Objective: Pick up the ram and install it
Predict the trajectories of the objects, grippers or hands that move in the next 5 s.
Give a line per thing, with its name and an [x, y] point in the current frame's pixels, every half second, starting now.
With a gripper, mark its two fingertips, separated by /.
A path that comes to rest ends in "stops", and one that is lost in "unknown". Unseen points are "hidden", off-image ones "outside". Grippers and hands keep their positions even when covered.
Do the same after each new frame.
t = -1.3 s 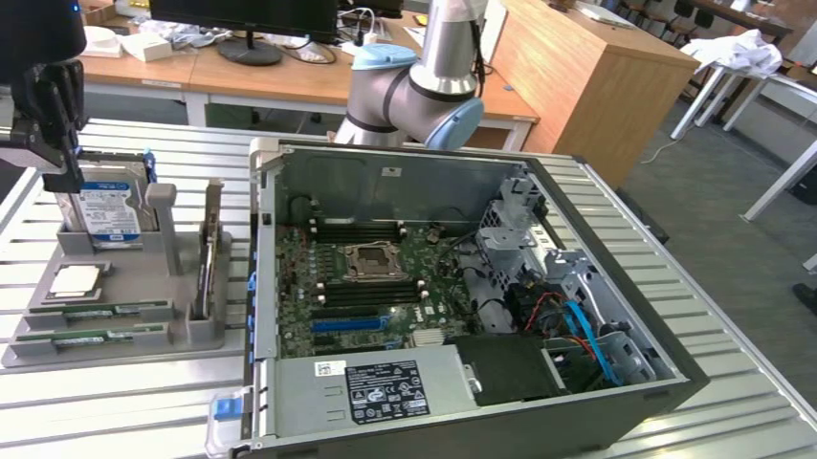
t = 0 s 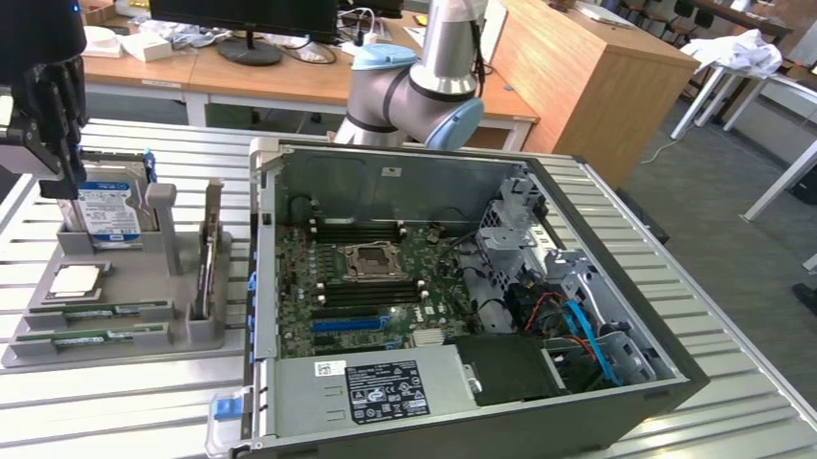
black robot gripper: [57, 198]/[64, 186] [58, 199]/[65, 187] [59, 200]/[66, 189] [60, 201]/[66, 190] [62, 207]/[69, 196] [64, 213]/[71, 202] [67, 220]/[73, 209] [70, 228]/[76, 216] [72, 234]/[79, 222] [75, 240]/[81, 228] [77, 246]/[83, 234]

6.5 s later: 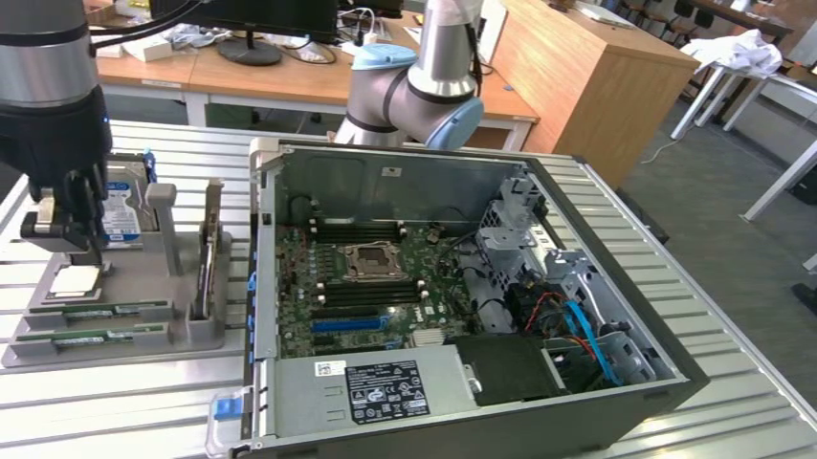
black robot gripper: [84, 264]/[89, 252] [86, 268]/[91, 257] [88, 273]/[93, 261] [90, 276]/[95, 265] [91, 279]/[96, 268] [93, 282]/[98, 271] [94, 286]/[100, 274] [96, 289]/[101, 277] [97, 292]/[102, 281] stops

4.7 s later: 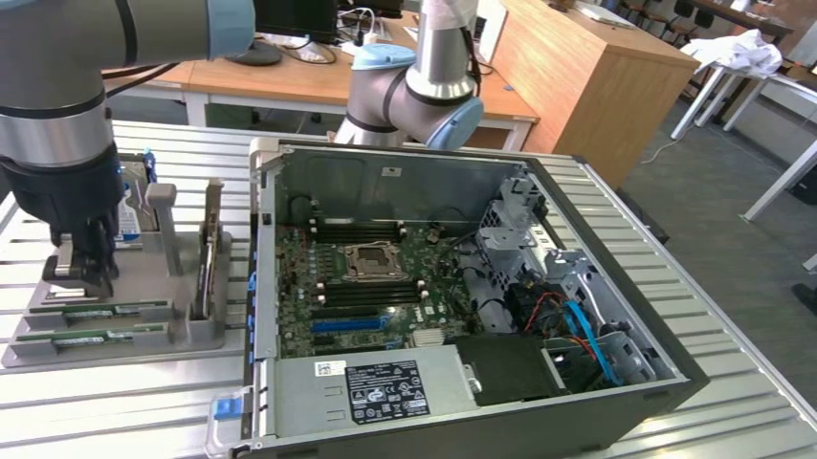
black robot gripper: [98, 297]/[103, 286] [98, 299]/[103, 287] [97, 301]/[102, 289] [96, 303]/[102, 291] [96, 304]/[101, 293] [97, 307]/[102, 295] [98, 310]/[103, 299] [98, 313]/[103, 301] stops

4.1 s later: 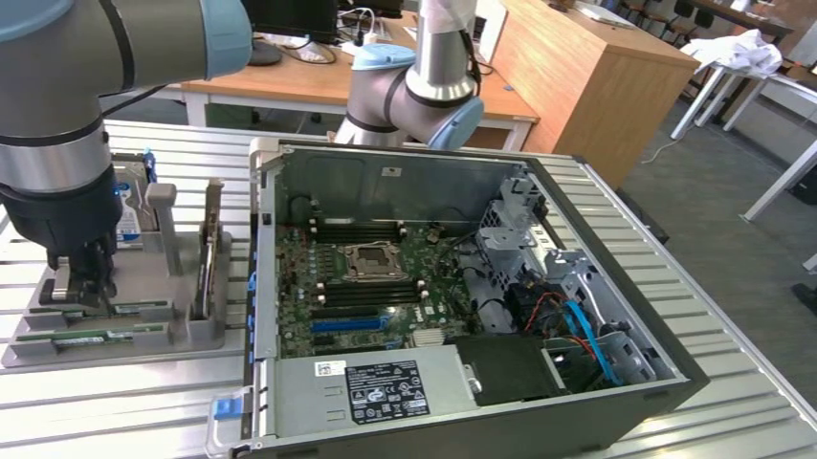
black robot gripper: [98, 314]/[103, 302] [99, 316]/[104, 304] [99, 318]/[105, 307] [101, 322]/[106, 310] [102, 326]/[107, 314] [103, 329]/[108, 317] [104, 331]/[109, 320] [105, 333]/[110, 322] stops

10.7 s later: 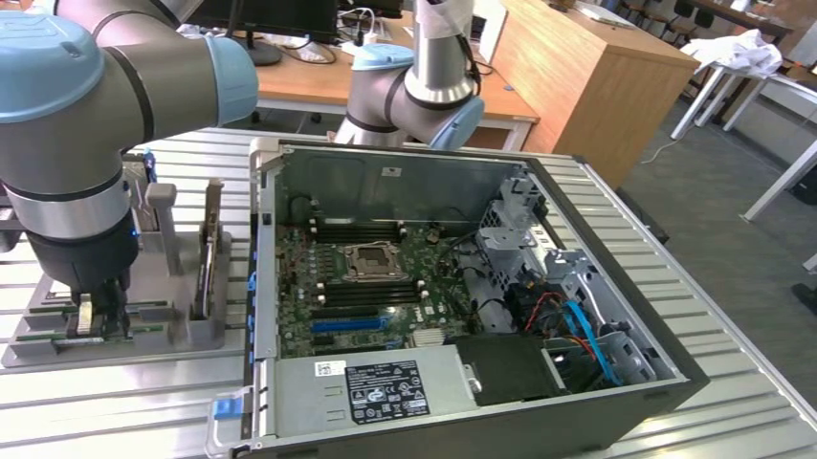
green RAM stick: [92, 339] [92, 339] [92, 338] [92, 338] [91, 337] [87, 330] [84, 323] [80, 315] [77, 307] [74, 300] [71, 291]
black robot gripper: [114, 338]/[115, 334] [114, 338]/[115, 334] [114, 337]/[115, 333] [114, 337]/[115, 333] [113, 335]/[114, 332] [110, 329]/[112, 325] [108, 321]/[109, 317] [105, 313]/[107, 310] [102, 306]/[104, 302] [99, 298]/[101, 294] [96, 289]/[97, 285]

